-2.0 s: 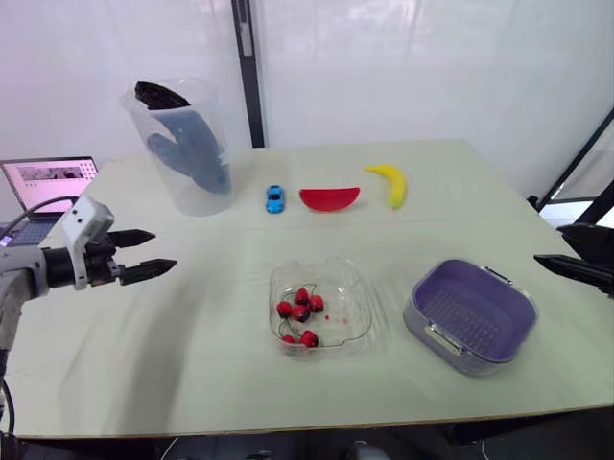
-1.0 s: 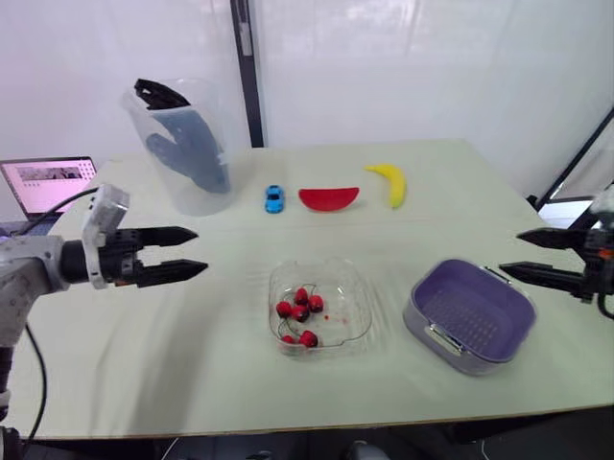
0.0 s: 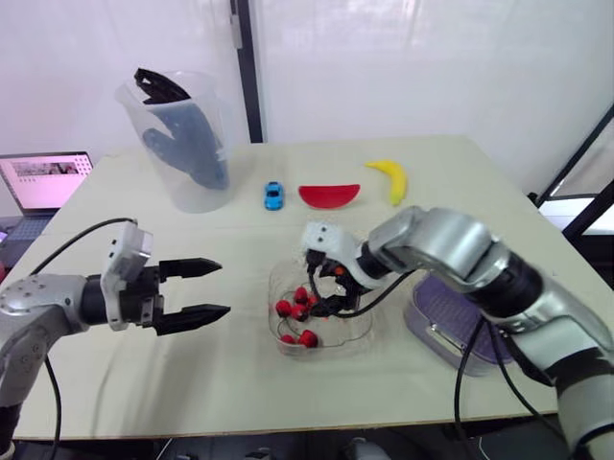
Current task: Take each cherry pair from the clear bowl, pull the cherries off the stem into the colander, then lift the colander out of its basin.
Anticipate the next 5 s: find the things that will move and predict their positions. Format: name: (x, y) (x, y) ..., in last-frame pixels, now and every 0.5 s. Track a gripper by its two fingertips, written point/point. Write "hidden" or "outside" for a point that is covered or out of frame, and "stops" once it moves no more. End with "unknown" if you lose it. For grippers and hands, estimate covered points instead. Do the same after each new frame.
red cherry: (316, 304) (316, 304) (316, 304) (316, 304) (316, 304) (307, 287) (294, 258) (280, 229) (279, 244) (281, 248) (287, 247)
red cherry: (301, 296) (301, 296) (301, 296) (301, 296) (301, 296) (290, 281) (272, 255) (254, 229) (259, 248) (260, 252) (264, 250)
green forked cherry stem: (310, 287) hidden hidden hidden hidden hidden hidden (256, 212) (263, 230) (265, 237) (269, 235)
left gripper: (222, 266)/(230, 309) (223, 263)/(233, 305) (225, 260)/(236, 302) (230, 247)/(241, 284) (232, 245)/(242, 279) (239, 238)/(249, 270) (249, 222)/(262, 249) (260, 206)/(274, 229) (272, 216)/(281, 229) (272, 225)/(275, 228) (276, 224)/(279, 227)
right gripper: (315, 276)/(309, 311) (314, 284)/(309, 311) (314, 292)/(310, 311) (312, 294)/(309, 310) (314, 295)/(309, 310) (304, 279)/(303, 294) (288, 251)/(291, 266) (271, 222)/(279, 238) (272, 237)/(281, 252) (274, 242)/(282, 257) (299, 234)/(305, 276)

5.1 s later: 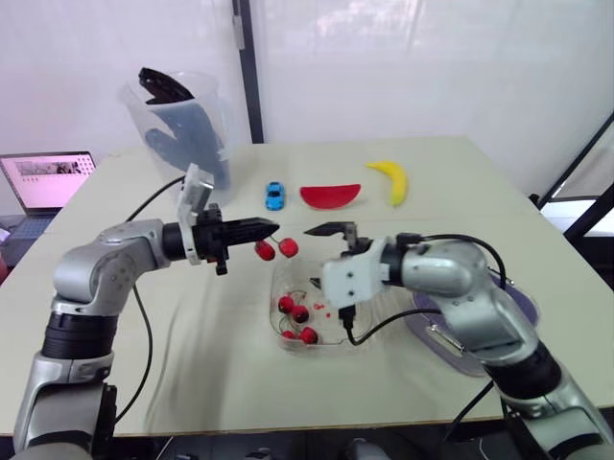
red cherry: (288, 247) (303, 242) (309, 248) (316, 253) (329, 258) (359, 265) (462, 278) (458, 285) (454, 293) (448, 298) (442, 295)
red cherry: (265, 250) (279, 247) (286, 253) (287, 254) (287, 254) (288, 255) (294, 262) (297, 249) (301, 236) (305, 227) (308, 233)
green forked cherry stem: (270, 235) (284, 231) (291, 236) (293, 237) (295, 238) (298, 240) (303, 245) (305, 232) (307, 218) (310, 209) (316, 220)
left gripper: (276, 223)/(279, 227) (291, 218)/(294, 221) (299, 223)/(302, 226) (301, 224)/(303, 227) (299, 224)/(302, 227) (300, 226)/(303, 229) (306, 232)/(309, 236) (309, 217)/(312, 220) (312, 201)/(314, 205) (315, 191)/(318, 195) (322, 203)/(325, 206)
right gripper: (304, 232)/(310, 280) (318, 213)/(304, 249) (307, 236)/(298, 258) (312, 244)/(306, 258) (326, 250)/(319, 262) (358, 257)/(350, 268) (462, 270)/(455, 282) (415, 252)/(407, 273) (367, 235)/(360, 264) (324, 220)/(316, 255) (304, 222)/(292, 246)

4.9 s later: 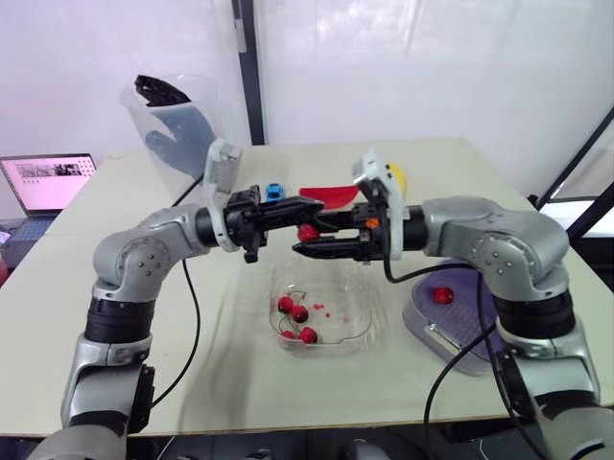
red cherry: (308, 233) (308, 234) (322, 241) (363, 258) (457, 297) (486, 321) (496, 339) (498, 343) (498, 343) (497, 342) (491, 339)
green forked cherry stem: (317, 219) (316, 220) (321, 228) (326, 225) (321, 230) (285, 250) (242, 273) (193, 329) (179, 336) (175, 337) (171, 338)
left gripper: (321, 202)/(324, 206) (323, 204)/(326, 208) (324, 213)/(327, 217) (322, 213)/(325, 216) (314, 219)/(317, 222) (280, 241)/(283, 244) (239, 265)/(241, 268) (191, 322)/(193, 325) (167, 322)/(174, 324) (146, 285)/(168, 296) (214, 255)/(223, 299)
right gripper: (305, 220)/(292, 247) (300, 228)/(294, 243) (311, 237)/(308, 248) (353, 254)/(350, 264) (448, 292)/(445, 303) (445, 278)/(446, 303) (414, 248)/(421, 292) (391, 243)/(400, 290) (345, 224)/(352, 270) (345, 218)/(348, 261) (324, 241)/(320, 286)

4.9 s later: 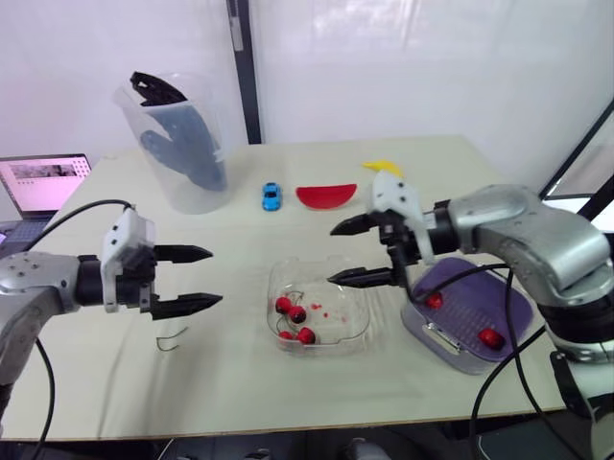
red cherry: (433, 300) (436, 302) hidden hidden hidden hidden (439, 312) (439, 315) (440, 317) hidden hidden
red cherry: (300, 313) (300, 313) (298, 311) (290, 300) (290, 297) (292, 298) (301, 297) hidden (316, 301) stops
red cherry: (285, 305) (285, 305) (285, 302) (296, 286) (296, 286) (298, 287) hidden hidden (310, 290) stops
green forked cherry stem: (298, 296) (298, 296) (298, 296) hidden hidden hidden hidden hidden (326, 287) hidden hidden
left gripper: (213, 254)/(223, 297) (218, 260)/(225, 307) (209, 270)/(219, 315) (211, 269)/(220, 314) (216, 267)/(225, 310) (218, 265)/(226, 308) (221, 265)/(229, 308) (229, 265)/(239, 307) (236, 265)/(246, 307) (244, 264)/(250, 306) (247, 261)/(252, 303)
right gripper: (330, 233)/(327, 279) (301, 275)/(292, 312) (305, 289)/(294, 319) (301, 287)/(297, 305) (296, 282)/(286, 307) (292, 288)/(285, 305) (299, 290)/(294, 301) (312, 287)/(308, 300) (313, 274)/(306, 302) (316, 279)/(304, 311) (319, 286)/(307, 312)

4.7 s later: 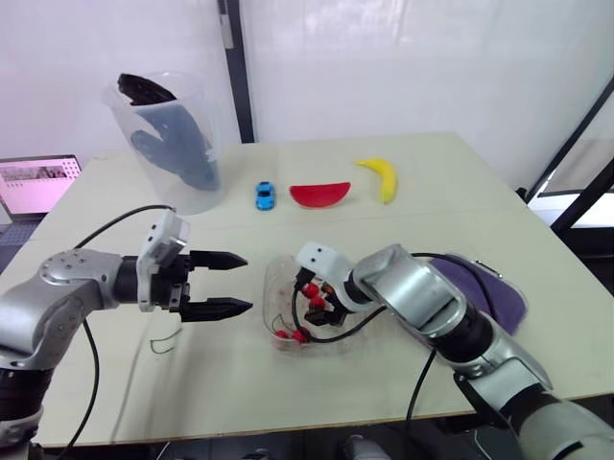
red cherry: hidden hidden hidden hidden (449, 333) (453, 336) (458, 338) (461, 341) (470, 345) (475, 347) (478, 347)
red cherry: (317, 304) (318, 299) (320, 293) (313, 279) (301, 269) (303, 281) (300, 290) (300, 290) (305, 271) (323, 259) (327, 256)
red cherry: (310, 290) (312, 287) (314, 284) (302, 270) (283, 264) (286, 286) (283, 298) (279, 292) (283, 272) (297, 267) (301, 264)
green forked cherry stem: hidden hidden hidden hidden (294, 245) (292, 264) (290, 275) (285, 273) (287, 254) (299, 244) (303, 242)
clear plastic bowl: (314, 306) (317, 306) (320, 307) (322, 308) (320, 308) (320, 308) (320, 308) (320, 308) (327, 307) stops
left gripper: (248, 263)/(252, 305) (247, 261)/(252, 303) (247, 259)/(252, 300) (250, 229)/(257, 264) (271, 200)/(278, 227) (295, 229)/(303, 255) (297, 250)/(309, 274) (301, 264)/(303, 266) (303, 242)/(305, 246) (315, 231)/(318, 234) (320, 228)/(323, 231)
right gripper: (319, 287)/(305, 317) (319, 285)/(308, 309) (319, 284)/(311, 301) (308, 273)/(305, 287) (295, 264)/(297, 278) (297, 278)/(299, 289) (295, 287)/(297, 299) (294, 288)/(296, 298) (323, 248)/(332, 304) (330, 241)/(322, 285) (323, 244)/(314, 272)

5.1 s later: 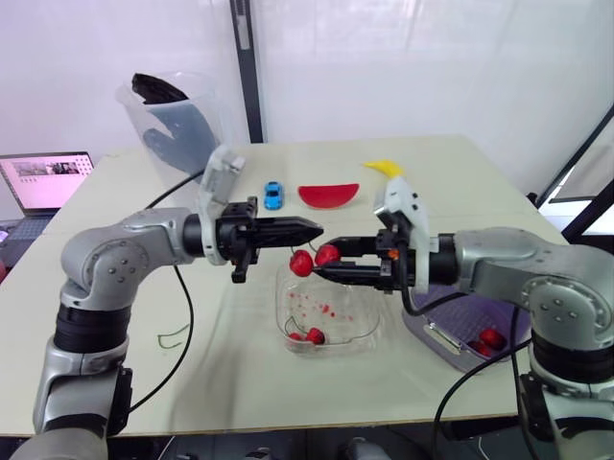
red cherry: (327, 256) (342, 272) (410, 273) (462, 284) (463, 293) stops
red cherry: (301, 264) (301, 264) (300, 263) (300, 265) (304, 262) (306, 256) (307, 252) (310, 255) (375, 259) (431, 293) (451, 320)
green forked cherry stem: (303, 242) (305, 244) (304, 244) (305, 246) (309, 242) (312, 236) (312, 234) (313, 236) (310, 237) (302, 240) (269, 250)
left gripper: (320, 228)/(323, 231) (320, 227)/(323, 230) (318, 227)/(321, 230) (318, 230)/(321, 233) (321, 226)/(323, 228) (323, 218)/(325, 221) (324, 215)/(327, 218) (324, 215)/(327, 218) (320, 216)/(323, 219) (310, 219)/(313, 222) (276, 229)/(279, 233)
right gripper: (321, 245)/(313, 269) (338, 262)/(328, 282) (409, 265)/(397, 282) (463, 269)/(448, 296) (400, 254)/(388, 292) (320, 238)/(308, 280) (294, 243)/(285, 267) (295, 252)/(291, 264) (364, 257)/(358, 267) (427, 275)/(414, 296) (406, 254)/(399, 290)

